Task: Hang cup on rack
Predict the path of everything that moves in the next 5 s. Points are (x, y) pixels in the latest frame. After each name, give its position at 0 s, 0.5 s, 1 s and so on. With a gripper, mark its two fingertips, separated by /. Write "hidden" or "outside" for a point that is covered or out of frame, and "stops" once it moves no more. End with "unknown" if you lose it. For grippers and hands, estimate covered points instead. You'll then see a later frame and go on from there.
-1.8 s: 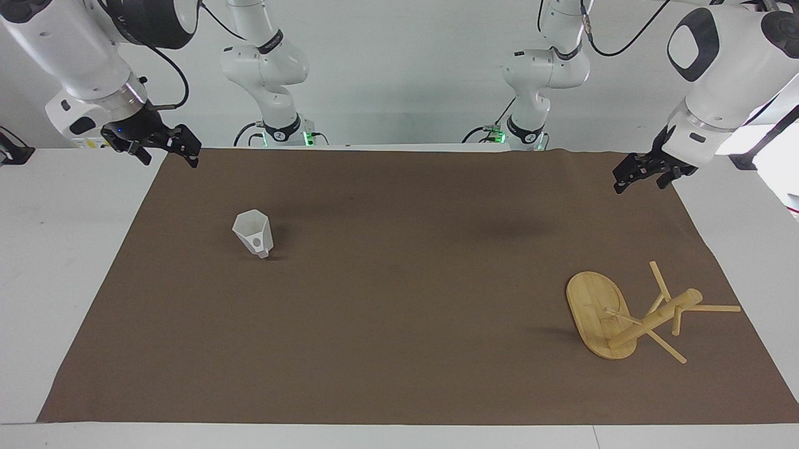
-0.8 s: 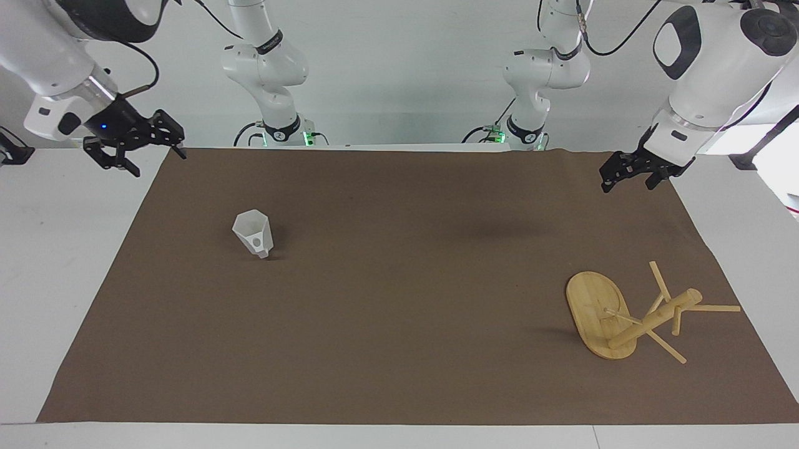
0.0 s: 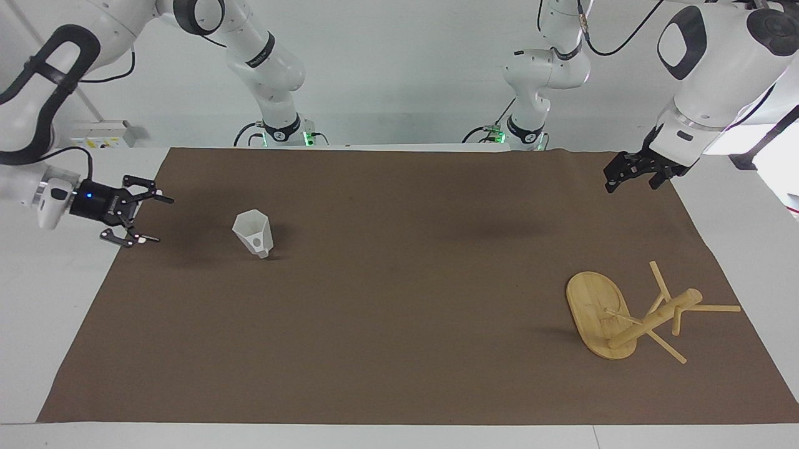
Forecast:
white faceted cup: (253, 233) (253, 233) (253, 233) (255, 233) (256, 233) (259, 230) (264, 231) (303, 237) (372, 238) (442, 231) (472, 217)
robot's right gripper: (162, 240)/(174, 204) (218, 247)/(222, 218) (238, 251)/(241, 224) (250, 254)/(253, 228) (258, 249)/(260, 224) (267, 246)/(267, 221) (277, 244)/(276, 223) (316, 253)/(316, 231) (386, 257)/(387, 233) (457, 248)/(460, 222) (493, 231)/(495, 206)

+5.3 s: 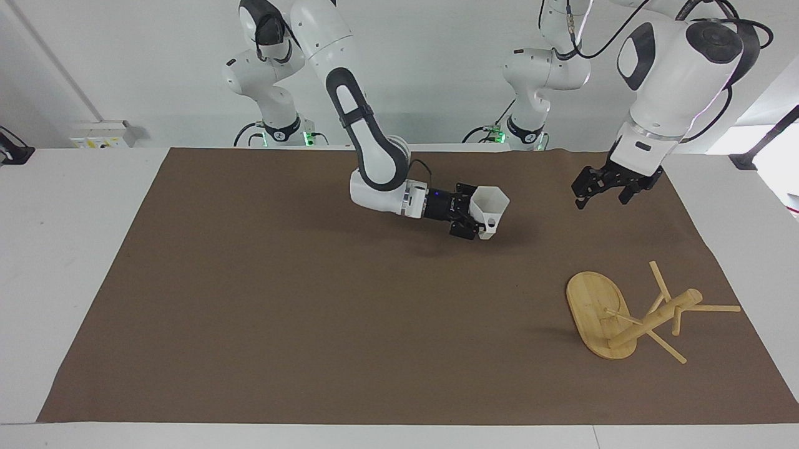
white faceted cup: (488, 210) (489, 211) (491, 212) (490, 212) (489, 212) (488, 213) (488, 213) (488, 218) (489, 225) (503, 237) (538, 273)
robot's left gripper: (583, 206)/(624, 201) (526, 216)/(562, 212) (493, 207)/(529, 204) (497, 206)/(526, 203) (499, 208)/(522, 206) (503, 210)/(509, 209) (503, 210)/(509, 209) (502, 210)/(506, 209) (501, 215)/(505, 214) (514, 220)/(518, 219) (555, 260)/(559, 259)
robot's right gripper: (497, 228)/(498, 205) (497, 229)/(499, 206) (498, 228)/(499, 206) (498, 228)/(499, 206) (497, 230)/(498, 207) (496, 230)/(498, 208) (497, 230)/(498, 208) (493, 235)/(496, 207) (463, 257)/(467, 228) (388, 277)/(390, 248) (302, 268)/(303, 237)

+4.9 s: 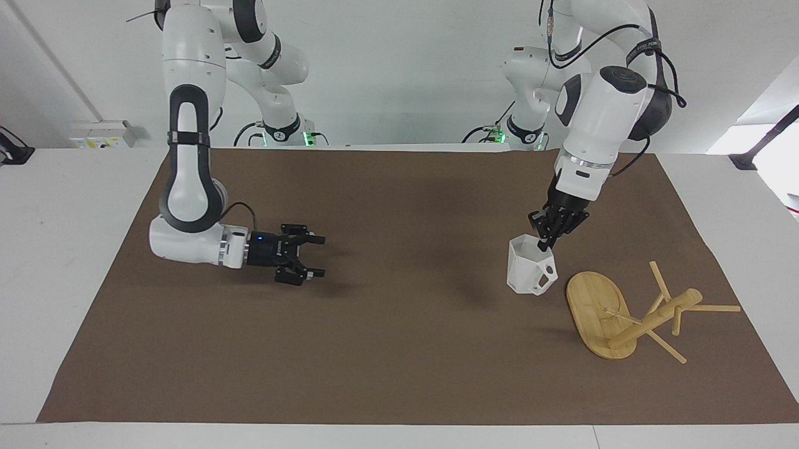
white faceted cup: (531, 264) (558, 294) (572, 300) (582, 304) (589, 304) (589, 303) (588, 299) (592, 297) (597, 299) (599, 300) (608, 318)
robot's left gripper: (543, 249)/(547, 249) (570, 279)/(573, 279) (581, 284)/(584, 283) (592, 287)/(595, 286) (598, 287)/(601, 286) (598, 287)/(601, 286) (602, 283)/(606, 283) (606, 282)/(610, 281) (612, 284)/(615, 283) (615, 285)/(618, 284) (612, 285)/(627, 282)
robot's right gripper: (326, 272)/(327, 243) (251, 239)/(256, 205) (209, 200)/(229, 165) (206, 178)/(243, 155) (191, 163)/(232, 158) (190, 155)/(230, 153) (188, 153)/(228, 152) (187, 153)/(226, 154) (186, 153)/(225, 154) (180, 154)/(219, 156) (167, 159)/(206, 163)

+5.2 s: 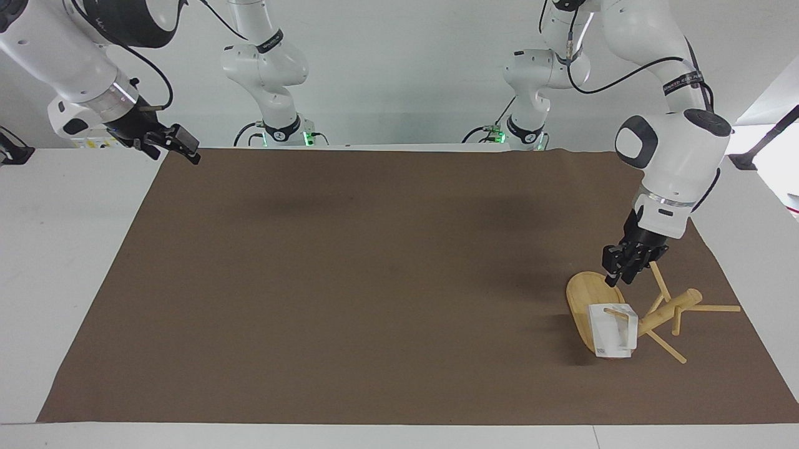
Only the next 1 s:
robot's left gripper: (612, 285)/(627, 282) (608, 258)/(624, 254) (615, 192)/(652, 185)

